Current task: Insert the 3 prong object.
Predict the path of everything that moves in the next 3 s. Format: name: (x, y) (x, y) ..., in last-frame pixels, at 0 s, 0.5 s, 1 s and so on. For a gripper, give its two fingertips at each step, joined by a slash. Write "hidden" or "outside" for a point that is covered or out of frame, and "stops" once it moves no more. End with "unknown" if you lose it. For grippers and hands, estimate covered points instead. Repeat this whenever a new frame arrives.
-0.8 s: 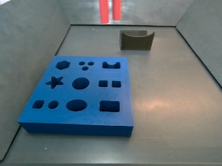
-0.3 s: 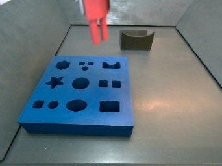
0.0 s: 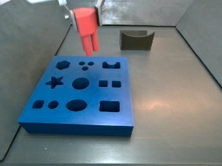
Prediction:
red three-prong object: (87, 28) (85, 41) (84, 44) (85, 45) (85, 45) (85, 50) (85, 54)
gripper: (95, 24)/(80, 28) (92, 38)/(78, 42) (91, 42)/(77, 45) (92, 42)/(79, 46) (91, 42)/(78, 46) (89, 45)/(76, 48) (92, 53)/(80, 56)

